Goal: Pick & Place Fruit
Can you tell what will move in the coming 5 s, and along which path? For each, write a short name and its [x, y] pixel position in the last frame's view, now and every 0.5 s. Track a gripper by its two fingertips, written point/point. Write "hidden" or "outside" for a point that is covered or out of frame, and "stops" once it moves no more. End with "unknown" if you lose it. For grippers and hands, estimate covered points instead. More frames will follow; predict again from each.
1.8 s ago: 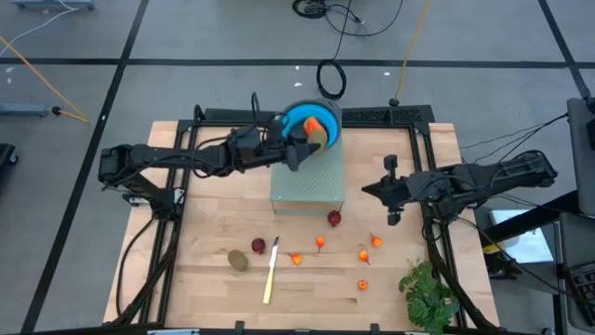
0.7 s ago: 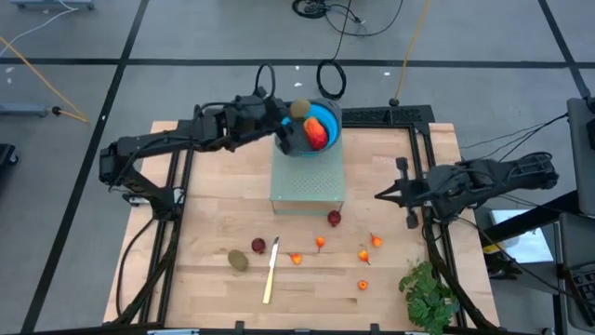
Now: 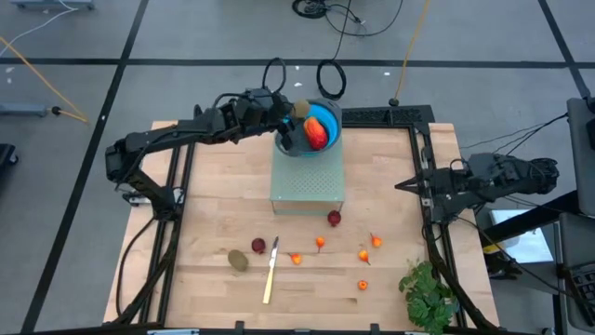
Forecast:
brown kiwi: [300, 109] [301, 106] [303, 113] [303, 114] [303, 116] [303, 116] [303, 118] [303, 121] [303, 121] [301, 126] [298, 130]
robot's left gripper: [295, 106]/[302, 116] [297, 104]/[303, 113] [299, 111]/[305, 120] [299, 114]/[305, 122] [299, 115]/[306, 123] [299, 114]/[305, 122] [297, 118]/[304, 126] [298, 118]/[304, 127] [297, 116]/[305, 128] [296, 115]/[305, 129] [292, 109]/[301, 121]
robot's right gripper: [394, 187]/[394, 187] [390, 185]/[390, 185] [393, 185]/[393, 185] [398, 186]/[398, 186] [381, 199]/[381, 199] [376, 202]/[376, 202] stops

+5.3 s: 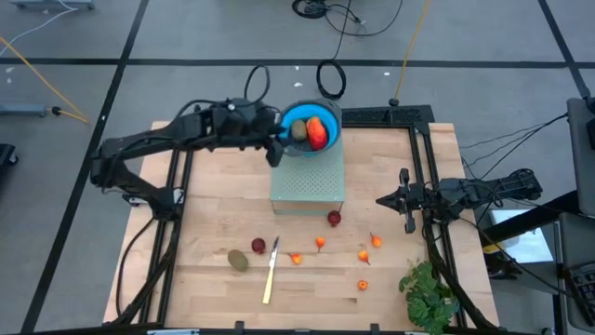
robot's left gripper: [287, 129]/[294, 138] [278, 193]/[283, 199] [246, 223]/[255, 227] [223, 238]/[235, 238] [224, 246]/[236, 247] [231, 267]/[242, 265] [221, 264]/[241, 262] [222, 258]/[242, 258] [218, 263]/[239, 259] [220, 259]/[240, 252] [227, 260]/[246, 252]

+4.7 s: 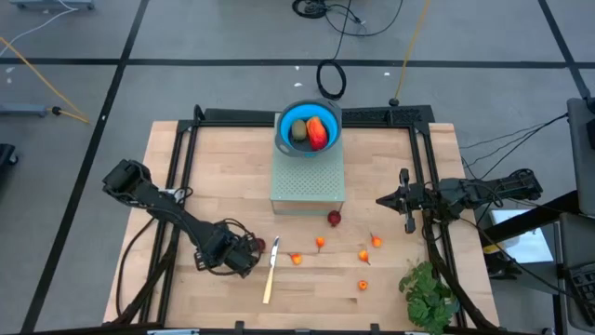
brown kiwi: hidden hidden hidden hidden hidden hidden hidden [237, 245] [245, 235] [259, 221] [276, 191]
robot's left gripper: [221, 258]/[241, 251] [226, 259]/[245, 252] [226, 262]/[245, 254] [231, 266]/[249, 259] [233, 263]/[246, 258] [230, 262]/[242, 258] [233, 255]/[245, 252] [236, 246]/[249, 242] [247, 236]/[256, 240] [264, 218]/[270, 229] [283, 182]/[289, 195]

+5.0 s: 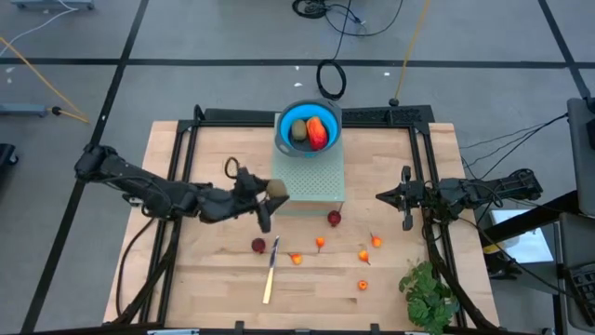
brown kiwi: [276, 191] [276, 156] [273, 132] [273, 117] [273, 112] [284, 110] [311, 112] [318, 122] [311, 131] [308, 135] [305, 138]
robot's left gripper: [283, 182]/[289, 195] [282, 144]/[290, 158] [277, 116]/[282, 119] [281, 111]/[281, 108] [276, 111]/[284, 109] [288, 106]/[297, 107] [312, 107]/[323, 113] [319, 116]/[329, 126] [309, 129]/[318, 140] stops

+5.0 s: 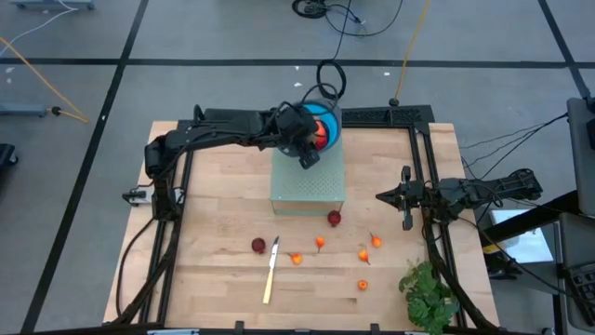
robot's left gripper: [308, 132]/[315, 144] [306, 127]/[315, 145] [308, 106]/[320, 125] [307, 120]/[320, 140] [307, 137]/[322, 154] [283, 178]/[302, 190] [264, 206]/[286, 215] [253, 221]/[274, 230] [247, 230]/[268, 239] [243, 239]/[263, 246] [242, 242]/[262, 244]

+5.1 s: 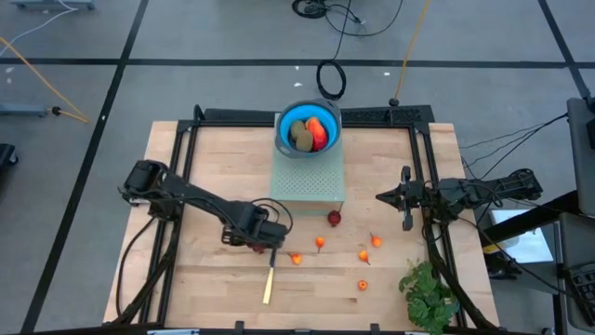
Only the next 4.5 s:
dark red round fruit: [258, 246] [258, 246] [258, 246] [258, 246] [258, 246] [258, 247] [258, 247] [262, 234] [263, 219] [268, 212]
robot's left gripper: [244, 242]/[265, 244] [248, 244]/[268, 241] [249, 245]/[268, 241] [248, 245]/[268, 240] [248, 249]/[267, 244] [250, 248]/[264, 245] [252, 248]/[263, 246] [262, 234]/[272, 231] [267, 216]/[274, 213] [271, 207]/[277, 207]

